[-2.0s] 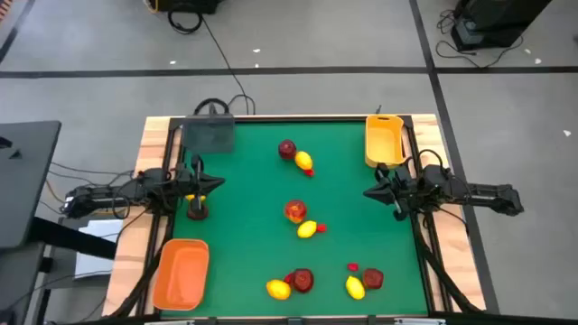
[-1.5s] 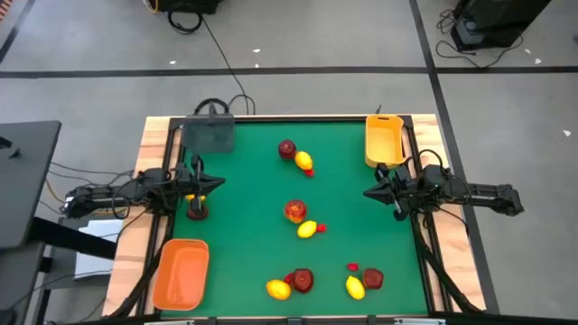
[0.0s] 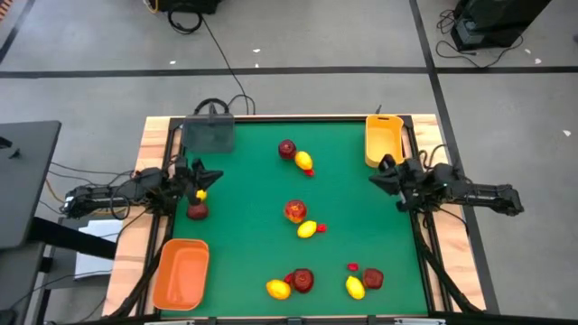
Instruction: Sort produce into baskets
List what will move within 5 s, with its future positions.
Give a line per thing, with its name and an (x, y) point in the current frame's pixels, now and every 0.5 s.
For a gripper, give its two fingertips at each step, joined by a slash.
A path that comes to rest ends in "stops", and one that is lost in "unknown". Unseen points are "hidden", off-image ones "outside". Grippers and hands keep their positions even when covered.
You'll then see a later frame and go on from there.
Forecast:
yellow lemon: (196, 195) (196, 195) (196, 195) (196, 195) (196, 195) (196, 195) (196, 196) (196, 198) (194, 199) (203, 194) (216, 171)
robot's left gripper: (224, 174)/(224, 174) (224, 170)/(223, 171) (228, 168)/(228, 171) (222, 159)/(225, 166) (203, 170)/(213, 183) (203, 180)/(215, 195) (193, 190)/(207, 202) (192, 192)/(204, 203) (193, 194)/(202, 203) (204, 188)/(212, 197) (222, 163)/(229, 172)
robot's right gripper: (371, 177)/(370, 176) (395, 137)/(394, 136) (378, 145)/(377, 145) (358, 148)/(357, 147) (321, 176)/(320, 172) (323, 184)/(325, 175) (324, 184)/(327, 174) (324, 182)/(327, 173) (324, 183)/(327, 174) (324, 180)/(326, 174) (323, 177)/(326, 172)

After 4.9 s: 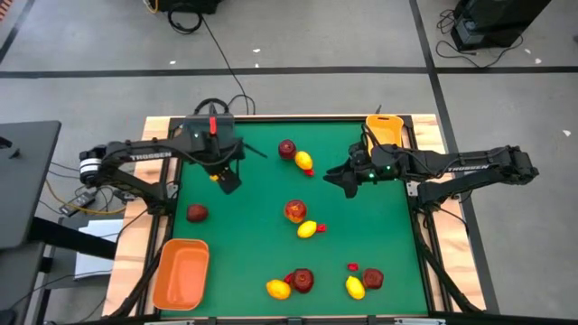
yellow lemon: (217, 175) (215, 154) (216, 137) (218, 136) (220, 133) (219, 129) hidden hidden (220, 128) stops
yellow lemon: (303, 161) (303, 161) (303, 161) (303, 161) (303, 161) (303, 161) (304, 161) (305, 161) (306, 161) (300, 152) (289, 136)
robot's left gripper: (220, 168)/(228, 177) (217, 147)/(225, 155) (216, 131)/(225, 137) (209, 128)/(218, 134) (216, 125)/(230, 133) (252, 132)/(260, 145) (295, 134)/(298, 151) (306, 144)/(302, 161) (304, 151)/(300, 167) (311, 155)/(308, 167) (304, 145)/(305, 157)
robot's right gripper: (323, 177)/(327, 172) (322, 175)/(325, 170) (322, 175)/(326, 170) (323, 163)/(328, 160) (324, 161)/(328, 159) (326, 167)/(331, 164) (332, 172)/(335, 169) (332, 174)/(336, 172) (333, 176)/(337, 174) (334, 180)/(337, 179) (336, 181)/(339, 179)

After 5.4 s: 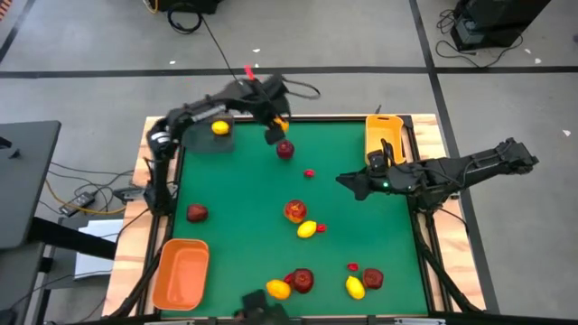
yellow lemon: (280, 123) (235, 134) (219, 142) stops
robot's left gripper: (272, 120)/(277, 131) (223, 122)/(232, 130) (209, 134)/(223, 142) (227, 142)/(236, 154) (264, 203)/(262, 219) (280, 245)/(277, 262) (276, 275)/(273, 293) (283, 279)/(280, 296) (281, 280)/(279, 293) stops
robot's right gripper: (336, 178)/(340, 175) (336, 178)/(341, 174) (336, 176)/(340, 171) (335, 176)/(339, 170) (335, 176)/(340, 168) (334, 186)/(339, 172) (330, 201)/(335, 188) (328, 225)/(333, 212) stops

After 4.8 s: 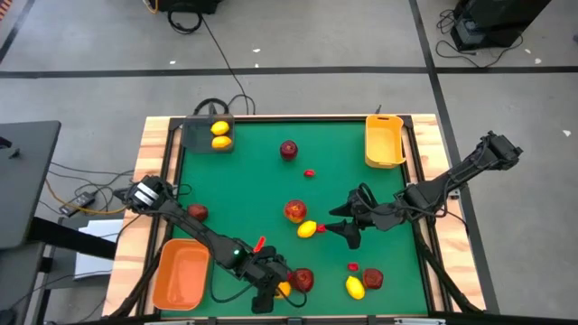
orange-yellow lemon: (280, 289) (276, 260) (261, 197) (242, 139) (224, 115) (215, 112) hidden hidden hidden (198, 135) (198, 135)
robot's left gripper: (278, 281)/(278, 293) (277, 259)/(277, 271) (258, 187)/(262, 197) (236, 136)/(243, 143) (219, 112)/(228, 117) (205, 125)/(215, 126) (200, 123)/(217, 127) (253, 127)/(260, 138) (281, 152)/(281, 167) (281, 152)/(283, 167) (278, 172)/(280, 187)
robot's right gripper: (325, 226)/(329, 213) (324, 225)/(329, 211) (317, 202)/(324, 189) (314, 184)/(322, 172) (313, 157)/(321, 150) (314, 158)/(323, 151) (313, 163)/(321, 158) (323, 189)/(333, 182) (337, 216)/(347, 209) (341, 253)/(354, 249) (341, 270)/(354, 260)

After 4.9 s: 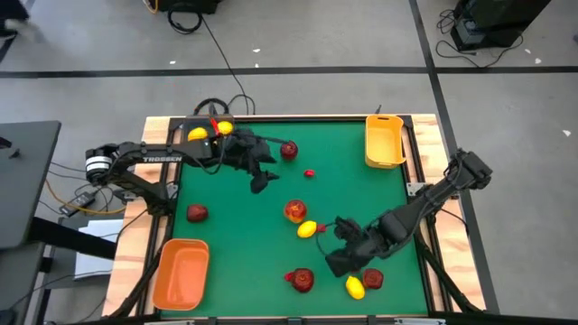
yellow lemon: (307, 229) (307, 229) (307, 229) (307, 229) (307, 229) (307, 229) hidden hidden hidden (231, 133) (222, 132)
robot's left gripper: (277, 164)/(279, 179) (289, 205)/(288, 221) (282, 226)/(281, 244) (302, 223)/(302, 241) (315, 222)/(312, 239) (311, 219)/(308, 235) (308, 223)/(306, 235) (310, 198)/(308, 211) (270, 137)/(273, 149) (220, 125)/(229, 131) (203, 119)/(218, 126)
robot's right gripper: (338, 265)/(351, 257) (345, 293)/(355, 279) (338, 290)/(345, 275) (336, 292)/(345, 277) (333, 295)/(343, 282) (332, 295)/(342, 282) (330, 295)/(340, 282) (326, 288)/(336, 275) (336, 272)/(347, 260) (340, 253)/(350, 240) (340, 248)/(351, 236)

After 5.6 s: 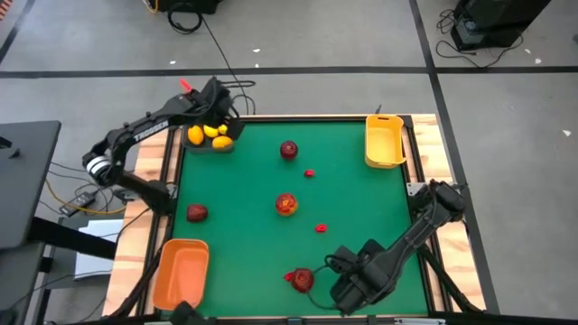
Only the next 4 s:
yellow lemon: hidden hidden hidden hidden (337, 284) (310, 227) (290, 181) (285, 162) (279, 138)
robot's left gripper: (225, 119)/(238, 127) (258, 143)/(264, 156) (271, 166)/(274, 181) (273, 168)/(276, 183) (274, 168)/(277, 183) (279, 174)/(279, 191) (285, 168)/(282, 188) (283, 151)/(283, 167) (281, 138)/(282, 148)
robot's right gripper: (347, 279)/(358, 265) (351, 289)/(361, 274) (352, 297)/(362, 279) (351, 297)/(360, 281) (336, 293)/(344, 282) (307, 233)/(315, 223) (288, 189)/(295, 176) (281, 169)/(288, 155) (283, 166)/(293, 149)

